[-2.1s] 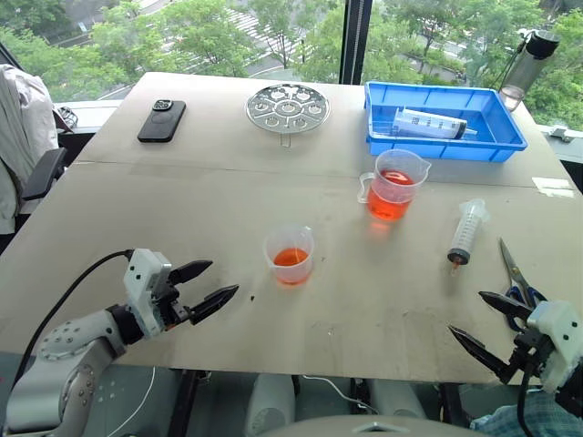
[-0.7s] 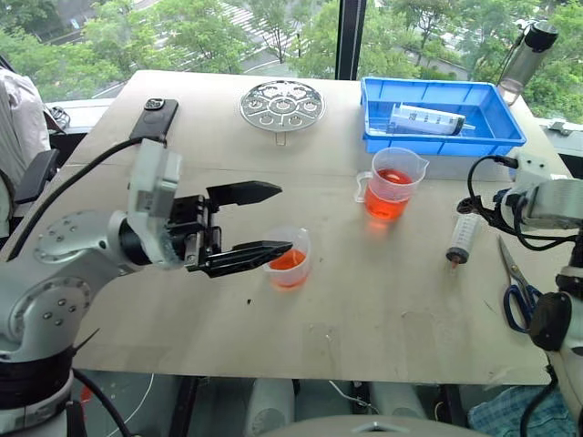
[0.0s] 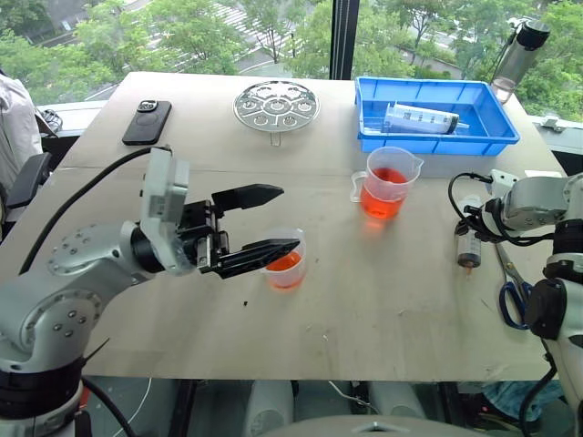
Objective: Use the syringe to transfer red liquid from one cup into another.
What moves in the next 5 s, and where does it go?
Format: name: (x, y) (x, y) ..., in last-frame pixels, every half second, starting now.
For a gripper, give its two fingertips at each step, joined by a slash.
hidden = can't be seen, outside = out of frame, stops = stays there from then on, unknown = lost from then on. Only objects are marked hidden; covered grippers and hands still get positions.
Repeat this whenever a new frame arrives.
clear plastic syringe with orange tip: (469, 234) (484, 176) (453, 79) (408, 123) (405, 129) (396, 133) (397, 130) (398, 127) (399, 125) (401, 120) (408, 97)
left gripper: (284, 190)/(300, 241) (300, 166)/(317, 212) (296, 108)/(323, 137) (303, 76)/(337, 102) (349, 62)/(384, 87) (376, 66)/(410, 96) (385, 66)/(410, 87) (394, 66)/(409, 79) (401, 66)/(409, 72) (397, 49)/(415, 64) (356, 39)/(386, 61)
right gripper: (455, 232)/(481, 229) (465, 171)/(493, 170) (426, 84)/(466, 85) (389, 129)/(422, 127) (389, 134)/(419, 131) (380, 136)/(410, 133) (381, 135)/(411, 133) (382, 135)/(412, 133) (383, 135)/(412, 133) (384, 132)/(414, 130) (387, 108)/(421, 107)

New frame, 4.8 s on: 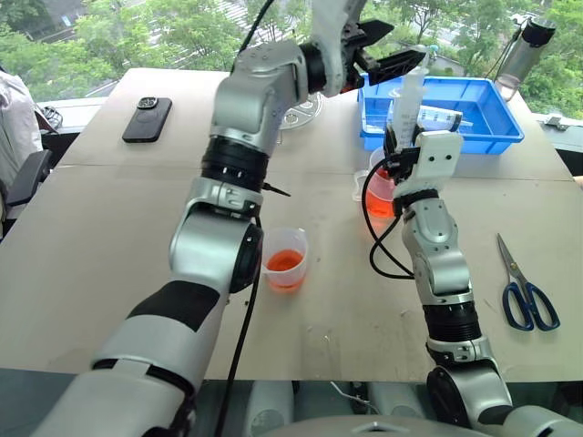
clear plastic syringe with orange tip: (406, 113) (412, 74) (347, 127) (282, 181) (266, 189) (270, 186) (273, 181) (273, 180) (272, 182) (276, 189) (276, 196)
left gripper: (394, 27)/(425, 54) (299, 56)/(326, 73) (270, 65)/(296, 83) (242, 75)/(267, 94) (222, 106)/(236, 130) (241, 109)/(263, 135) (252, 113)/(272, 129) (255, 114)/(272, 128) (253, 116)/(271, 132) (261, 127)/(279, 142) (264, 138)/(281, 153)
right gripper: (386, 125)/(417, 124) (389, 82)/(426, 83) (327, 142)/(358, 131) (266, 202)/(290, 180) (251, 215)/(274, 189) (254, 207)/(277, 186) (259, 201)/(281, 180) (257, 201)/(280, 180) (258, 204)/(280, 182) (260, 207)/(283, 186) (259, 210)/(282, 188)

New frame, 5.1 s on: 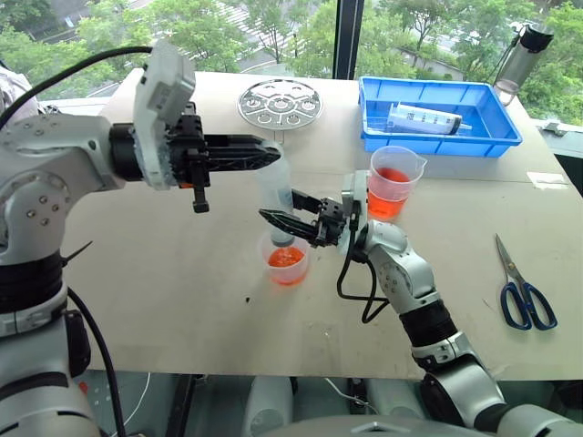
clear plastic syringe with orange tip: (276, 198) (279, 189) (278, 191) (276, 190) (275, 189) (238, 147) (191, 198) (211, 227) (226, 231) (231, 229) (231, 229)
left gripper: (264, 140)/(281, 155) (274, 123)/(284, 141) (238, 160)/(256, 193) (258, 163)/(277, 189) (278, 167)/(298, 186) (233, 125)/(254, 135) (195, 175)/(208, 179) (222, 202)/(232, 209) (222, 213)/(230, 219) (192, 125)/(228, 133) (206, 229)/(240, 245)
right gripper: (259, 211)/(281, 188) (261, 201)/(284, 179) (260, 205)/(284, 183) (261, 209)/(286, 180) (263, 213)/(289, 178) (308, 214)/(328, 165) (362, 275)/(373, 216) (363, 274)/(382, 212) (367, 284)/(381, 221) (390, 269)/(404, 203) (456, 295)/(486, 259)

